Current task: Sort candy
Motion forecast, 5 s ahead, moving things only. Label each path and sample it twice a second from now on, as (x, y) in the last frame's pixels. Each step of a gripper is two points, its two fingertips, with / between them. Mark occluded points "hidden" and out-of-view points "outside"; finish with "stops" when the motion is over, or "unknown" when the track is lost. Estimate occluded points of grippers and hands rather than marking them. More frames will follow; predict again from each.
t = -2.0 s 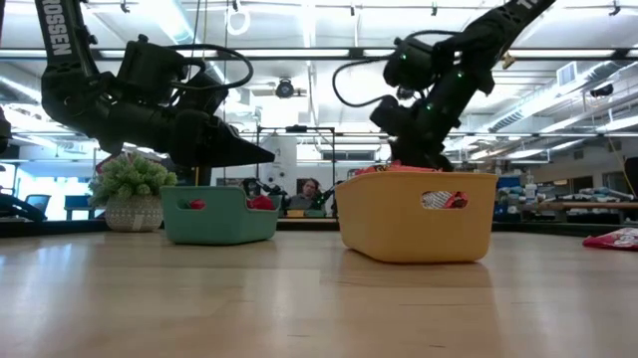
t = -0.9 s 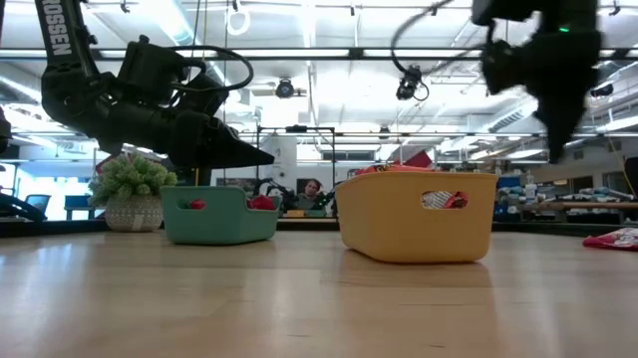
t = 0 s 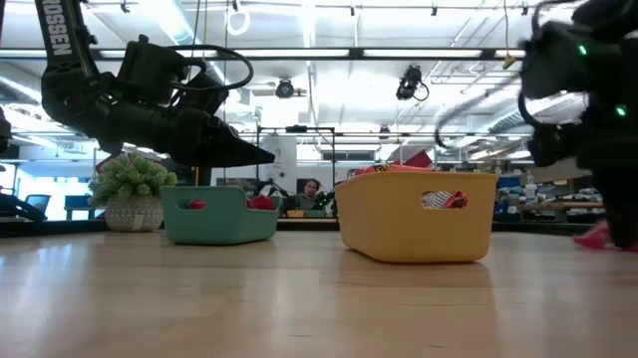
pink and white candy packet: (608, 236) (433, 131) (401, 171) hidden hidden hidden hidden hidden hidden hidden hidden
pink and white candy packet: hidden (624, 240) (624, 240) (624, 240) (624, 240) (624, 240) (624, 240) (622, 239) (564, 208) (452, 168) (401, 160)
robot's right gripper: (628, 246)/(629, 243) (433, 133)/(435, 134) (385, 178)/(386, 178) (398, 210)/(399, 211) (402, 199)/(411, 201) (510, 178)/(517, 176) (609, 209)/(609, 197) (634, 248)/(636, 237) (583, 228)/(583, 228) (412, 138)/(412, 138) (389, 196)/(390, 196)

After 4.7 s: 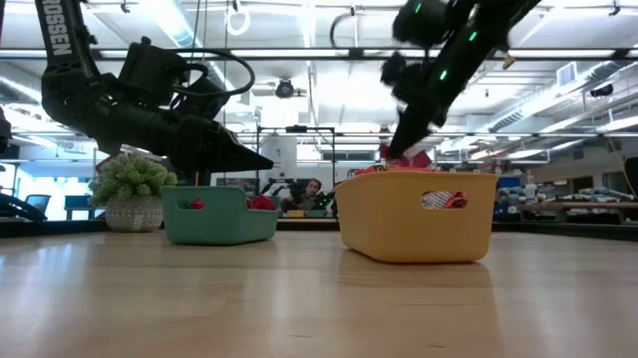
pink and white candy packet: (402, 155) (401, 163) (401, 170) hidden hidden hidden hidden hidden hidden hidden hidden
robot's left gripper: (273, 165)/(272, 165) (273, 165)/(273, 165) (269, 146)/(268, 146) (221, 121)/(221, 121) (12, 84)/(6, 79) outside outside outside outside outside (139, 145)/(139, 145)
robot's right gripper: (391, 154)/(391, 154) (392, 205)/(394, 205) (382, 174)/(392, 175) (374, 144)/(375, 144) (368, 119)/(368, 119) (367, 119)/(367, 119) (367, 119)/(367, 119) (367, 118)/(367, 118) (369, 121)/(369, 121) (369, 122)/(369, 122) (387, 100)/(387, 100)

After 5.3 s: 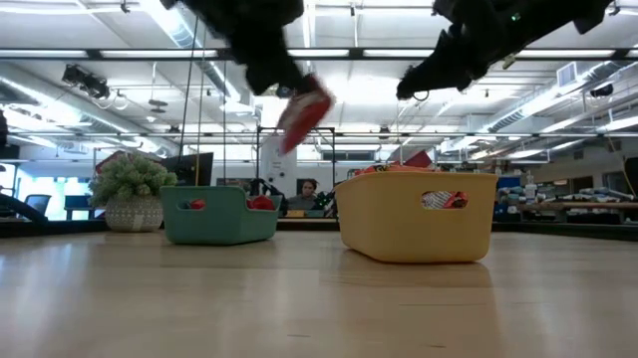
red candy packet: (304, 113) (388, 132) hidden hidden hidden hidden hidden hidden hidden hidden hidden
robot's left gripper: (305, 93)/(305, 93) (380, 113)/(380, 113) (409, 167)/(409, 167) (398, 185)/(405, 180) (393, 131)/(398, 128) (331, 97)/(331, 96) (224, 91)/(224, 91) outside outside outside outside
robot's right gripper: (399, 90)/(399, 90) (415, 90)/(415, 90) (419, 93)/(419, 93) (420, 96)/(420, 96) (422, 116)/(422, 116) (408, 177)/(408, 177) (405, 205)/(405, 205) (393, 137)/(393, 137) (384, 122)/(385, 124) (384, 115)/(385, 118) (384, 114)/(385, 117)

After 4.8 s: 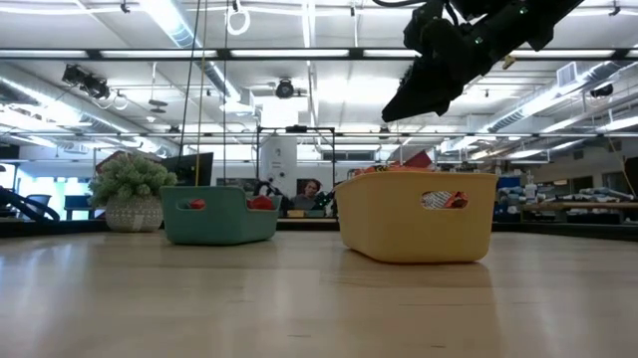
red candy packet: hidden hidden hidden (302, 140) (353, 142) hidden hidden hidden hidden hidden hidden
robot's left gripper: outside outside outside (224, 154)/(224, 154) (368, 109)/(368, 109) (395, 154)/(395, 154) (395, 176)/(396, 176) (405, 165)/(409, 162) (382, 128)/(382, 127) (324, 100)/(324, 100) (278, 87)/(278, 87)
robot's right gripper: (384, 114)/(385, 117) (386, 116)/(386, 119) (389, 106)/(389, 107) (420, 86)/(420, 86) (436, 97)/(436, 97) (434, 95)/(434, 95) (431, 92)/(432, 92) (428, 94)/(434, 99) (419, 134)/(420, 134) (399, 194)/(399, 194) (395, 188)/(396, 188)

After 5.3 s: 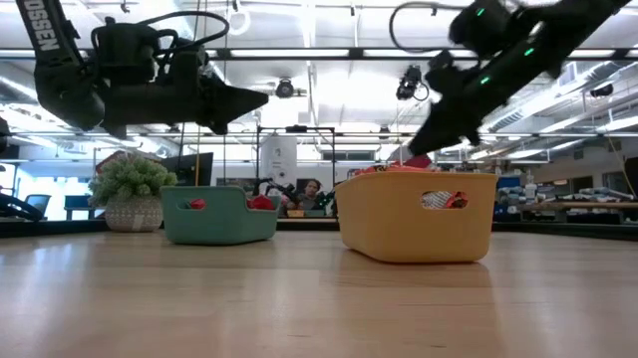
robot's left gripper: (268, 98)/(268, 98) (265, 101)/(265, 101) (261, 110)/(261, 110) (261, 116)/(261, 116) (261, 123)/(261, 123) (261, 126)/(261, 126) (260, 131)/(260, 131) (260, 136)/(260, 136) stops
robot's right gripper: (406, 150)/(409, 153) (510, 161)/(510, 162) outside outside outside outside outside outside outside outside (486, 171)/(486, 171)

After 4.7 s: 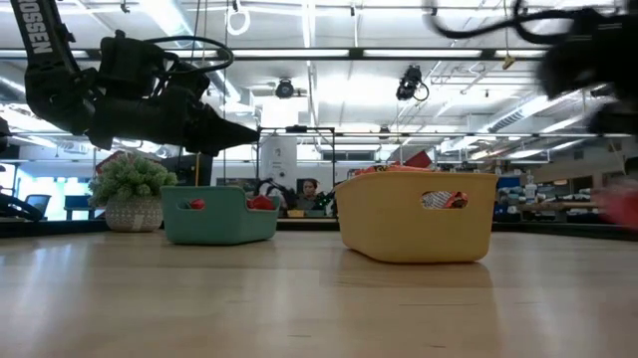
robot's right gripper: outside (437, 175)/(437, 175) (417, 211)/(418, 211) (406, 187)/(424, 188) (495, 155)/(495, 156) outside outside outside outside (577, 202)/(577, 202) (411, 168)/(411, 168)

